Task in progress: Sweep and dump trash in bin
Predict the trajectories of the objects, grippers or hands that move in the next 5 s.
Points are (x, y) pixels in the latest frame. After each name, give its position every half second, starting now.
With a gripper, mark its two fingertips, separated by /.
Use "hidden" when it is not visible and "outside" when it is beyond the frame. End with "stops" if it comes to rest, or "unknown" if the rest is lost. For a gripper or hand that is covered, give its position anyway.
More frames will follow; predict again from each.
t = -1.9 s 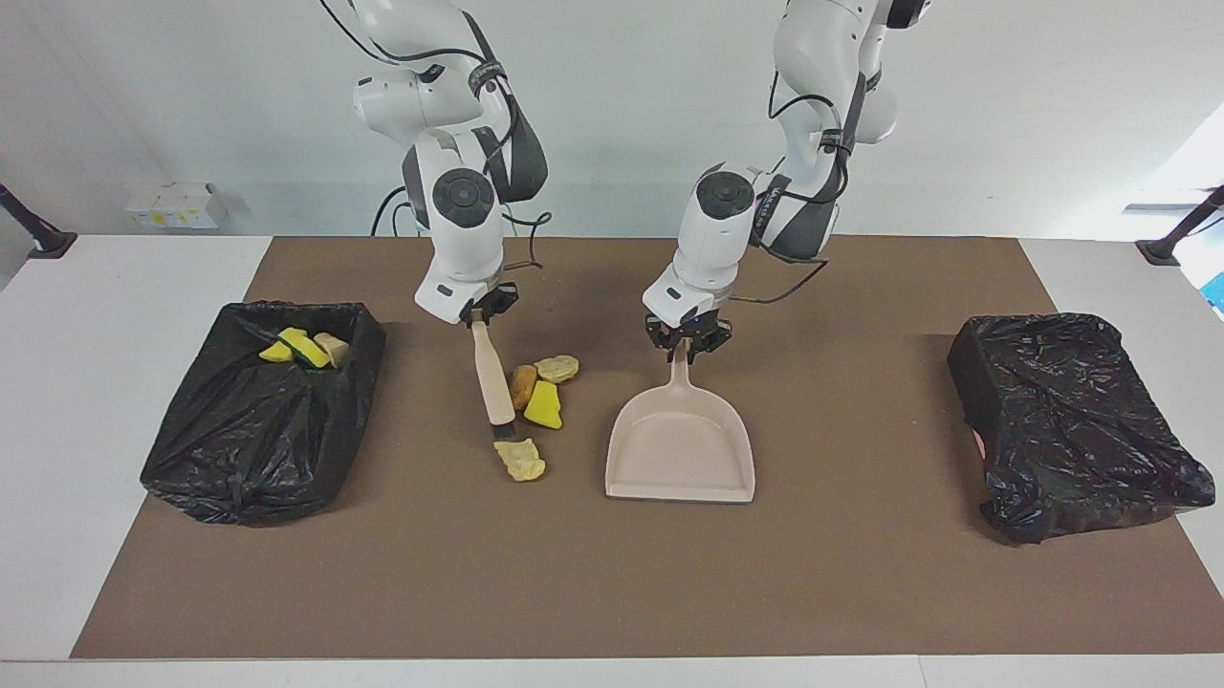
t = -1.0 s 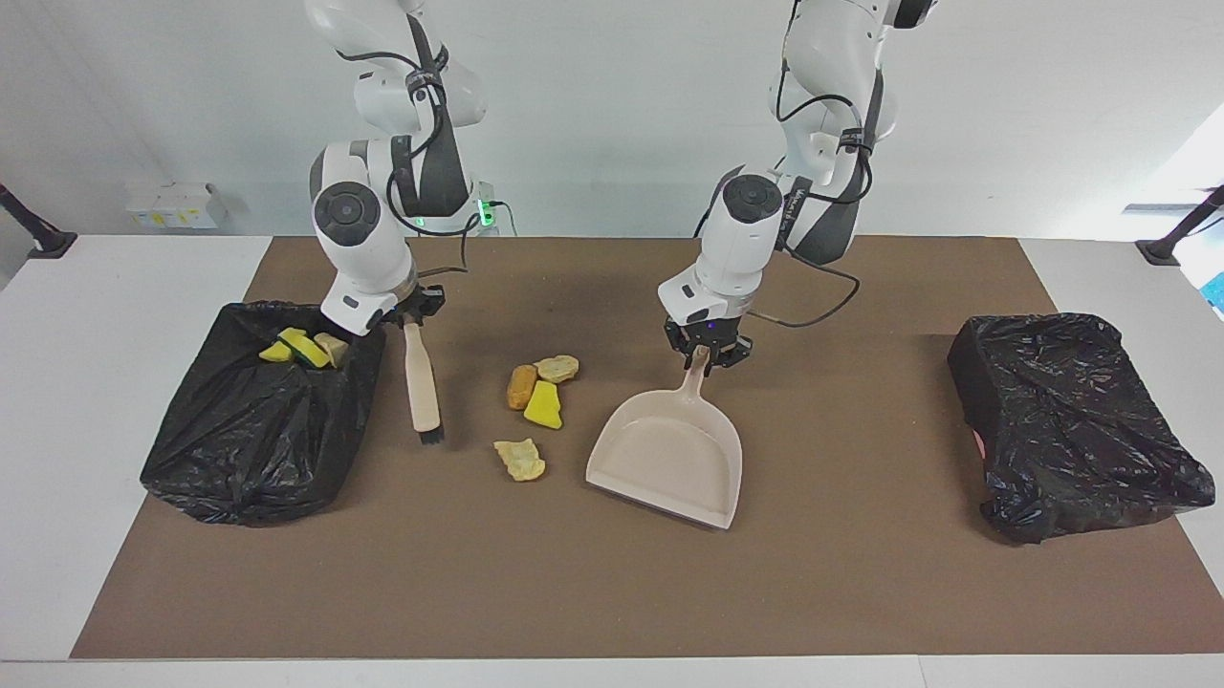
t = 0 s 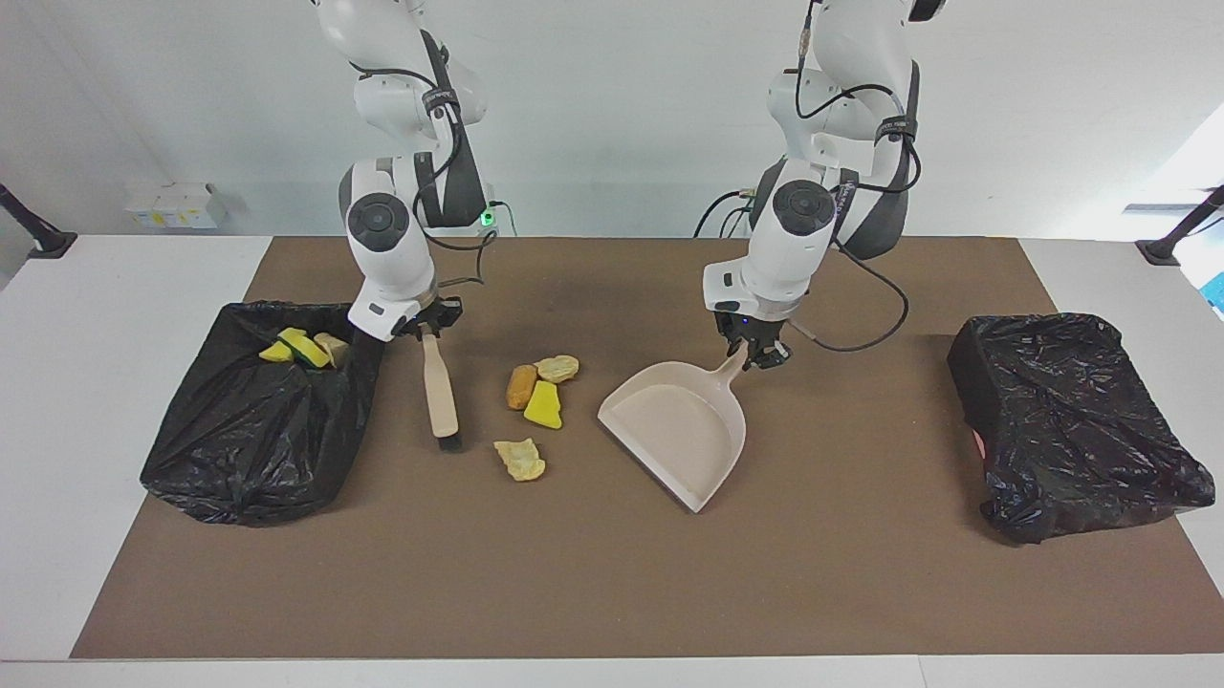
beige hand brush: (440, 388) (466, 390) (519, 385) (595, 376) (628, 369) (601, 363) (538, 363) (464, 390) (459, 423) (533, 429) (626, 399)
pale pink dustpan: (679, 424) (677, 411) (680, 401) (681, 396) (683, 396) (683, 396) (685, 398) stops
bright yellow chunk: (543, 405) (543, 405) (573, 404) (657, 438) (669, 438) (664, 436) (668, 438) (670, 442) (672, 444) (675, 447) (684, 445)
brown nugget: (522, 386) (522, 386) (553, 382) (627, 403) (671, 398) (669, 398) (673, 400) (673, 403) stops
pale oval food scrap: (557, 367) (557, 367) (582, 360) (619, 366) (658, 358) (656, 365) (658, 367) (660, 371) stops
pale yellow and orange food scrap: (518, 459) (518, 459) (530, 461) (537, 461) (537, 461) (537, 461) (537, 461) (537, 461) (540, 460) (571, 448) (649, 405)
robot's left gripper: (733, 355)/(746, 367) (748, 356)/(757, 370) (754, 357)/(761, 371) (755, 356)/(761, 370) (755, 355)/(761, 370) (758, 356)/(765, 371) stops
robot's right gripper: (422, 338)/(436, 336) (472, 341)/(486, 340) (533, 336)/(546, 336) (614, 328)/(627, 329) (627, 320)/(640, 320) (561, 306)/(575, 306) (498, 309)/(512, 309) (440, 330)/(455, 329) (428, 370)/(443, 368) (514, 376)/(528, 373) (599, 353)/(613, 349)

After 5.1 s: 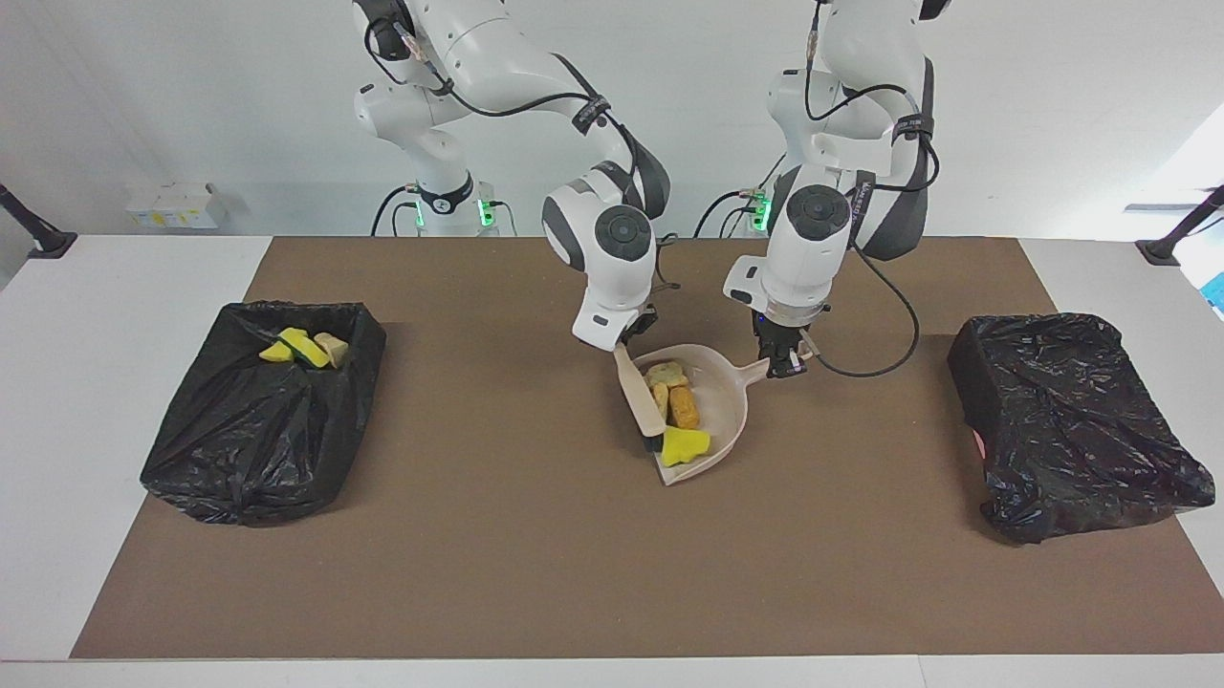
beige hand brush: (637, 396) (663, 373) (647, 358) (591, 317) (592, 293) (593, 300) (593, 334) (624, 369) (653, 348) (636, 320) (645, 291)
pale pink dustpan: (690, 405) (692, 407) (696, 407) (696, 404) (694, 397) (694, 396) (694, 396) (694, 396) (695, 396) (707, 397) (741, 401)
bright yellow chunk: (685, 445) (707, 434) (711, 431) (708, 429) (703, 424) (702, 424) (702, 424) (702, 424) (702, 424) (713, 426) (746, 430)
brown nugget: (683, 407) (720, 403) (727, 405) (726, 402) (725, 399) (725, 398) (725, 398) (725, 398) (725, 398) (735, 399) (769, 403)
pale oval food scrap: (667, 375) (690, 369) (693, 371) (691, 370) (692, 364) (692, 363) (692, 363) (693, 363) (694, 361) (704, 363) (737, 366)
pale yellow and orange food scrap: (658, 399) (686, 390) (675, 391) (629, 401) (620, 401) (620, 401) (623, 403) (647, 405) (688, 392) (694, 395) (728, 399)
robot's left gripper: (764, 361)/(772, 375) (771, 362)/(779, 376) (770, 361)/(778, 376) (771, 362)/(778, 376) (772, 362)/(778, 377) (772, 362)/(778, 377) (772, 362)/(778, 377) (772, 362)/(778, 377) (772, 362)/(778, 377) (778, 363)/(783, 378) (822, 373)/(827, 388)
robot's right gripper: (607, 349)/(620, 345) (638, 316)/(651, 312) (587, 279)/(601, 276) (573, 262)/(588, 261) (581, 238)/(595, 238) (600, 239)/(613, 239) (583, 294)/(596, 295) (615, 321)/(628, 321) (639, 303)/(652, 300) (608, 263)/(622, 260) (630, 243)/(644, 241)

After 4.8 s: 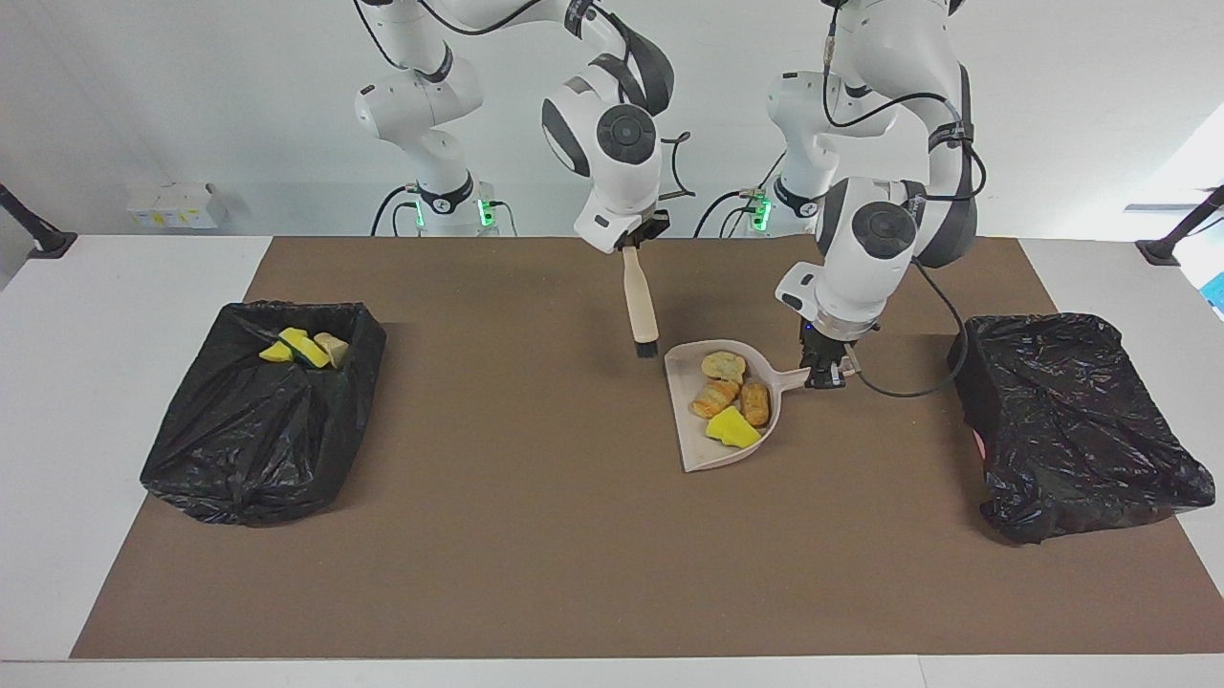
beige hand brush: (639, 298) (659, 278) stops
pale pink dustpan: (727, 399) (771, 405) (818, 389) (852, 379) (974, 358) (1061, 346) (1098, 349) (1131, 359) (1155, 357) (1181, 352) (1211, 337)
bright yellow chunk: (731, 428) (779, 434) (829, 420) (866, 409) (995, 388) (1086, 373) (1099, 383) (1083, 410) (1093, 421) (1102, 430) (1102, 430)
brown nugget: (753, 401) (802, 407) (851, 392) (886, 382) (1011, 357) (1102, 341) (1113, 348) (1089, 373) (1076, 390) (1065, 403) (1065, 403)
pale oval food scrap: (723, 365) (768, 369) (812, 353) (843, 342) (960, 322) (1044, 309) (1055, 317) (1060, 333) (1052, 352) (1046, 367) (1046, 367)
pale yellow and orange food scrap: (713, 398) (760, 401) (804, 386) (837, 376) (959, 356) (1047, 344) (1062, 352) (1044, 370) (1021, 366) (1002, 363) (1002, 363)
robot's left gripper: (807, 370)/(812, 385) (856, 374)/(862, 390) (929, 349)/(937, 365) (1022, 313)/(1032, 329) (1129, 293)/(1143, 308) (1179, 278)/(1195, 294) (1211, 279)/outside outside outside outside outside
robot's right gripper: (619, 248)/(633, 246) (646, 234)/(658, 233) (646, 235)/(658, 235) (639, 240)/(669, 240) (613, 245)/(661, 242) (534, 254)/(588, 244) (436, 269)/(496, 255) (315, 268)/(384, 264) (259, 263)/(328, 265) (285, 254)/(355, 255) (285, 254)/(354, 255)

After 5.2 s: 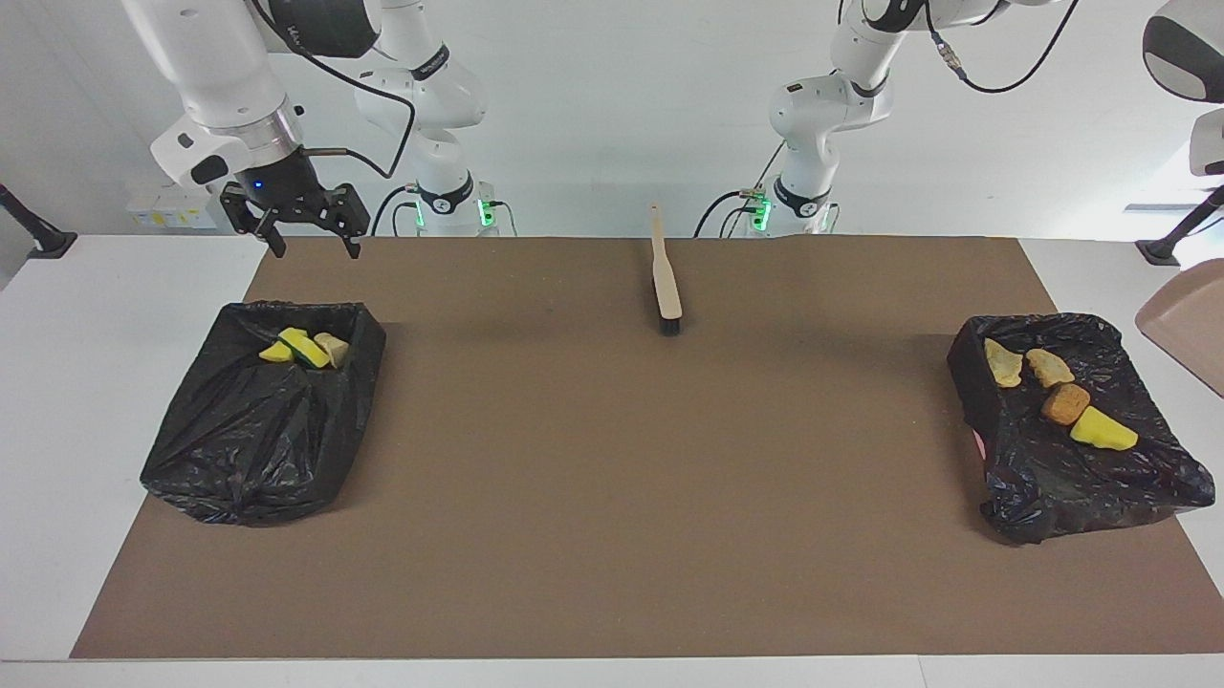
pale pink dustpan: (1222, 331) (1222, 330) (1183, 344) (1065, 372) (916, 388) (824, 402) (783, 431) (739, 461) (718, 469) (699, 459) (679, 445)
robot's left gripper: outside outside (1196, 264)/(1218, 280) (1096, 286)/(1117, 302) (942, 291)/(963, 304) (839, 309)/(861, 317) (787, 342)/(808, 346) (730, 379)/(750, 382) (712, 382)/(730, 384) (685, 375)/(703, 376) (667, 365)/(687, 366)

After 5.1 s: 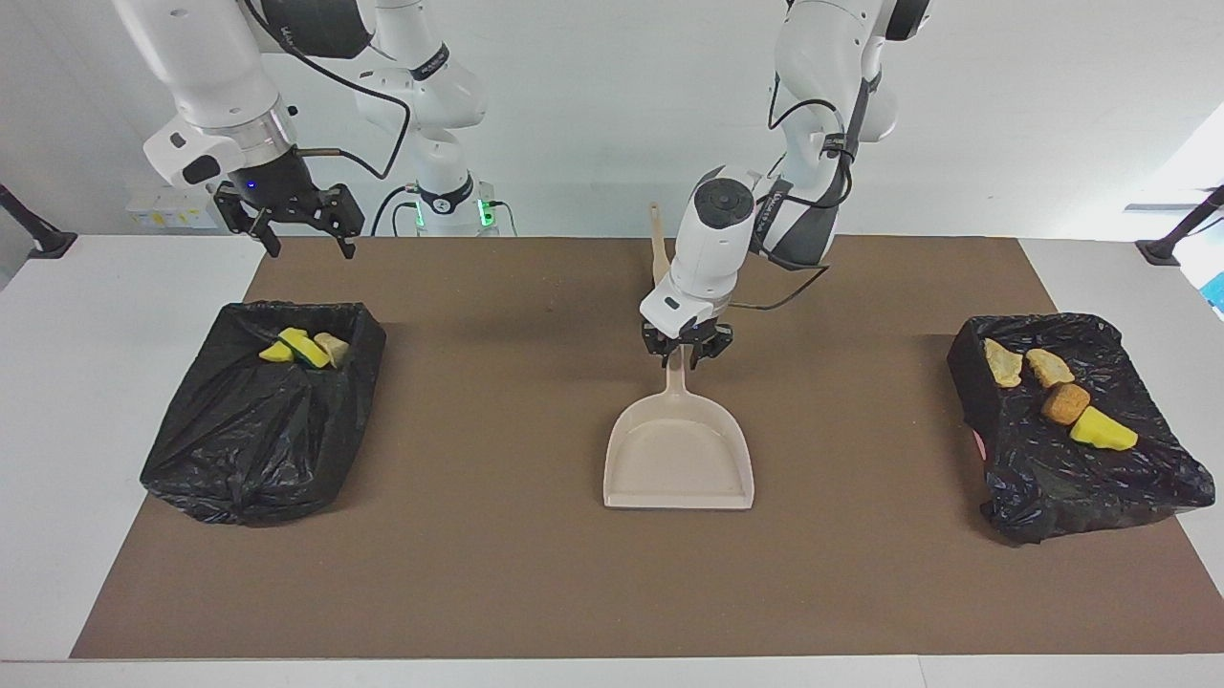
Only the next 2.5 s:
robot's left gripper: (665, 365)/(689, 366) (662, 365)/(714, 367) (723, 387)/(776, 384) (786, 377)/(842, 377) (858, 302)/(922, 305) (888, 256)/(953, 259)

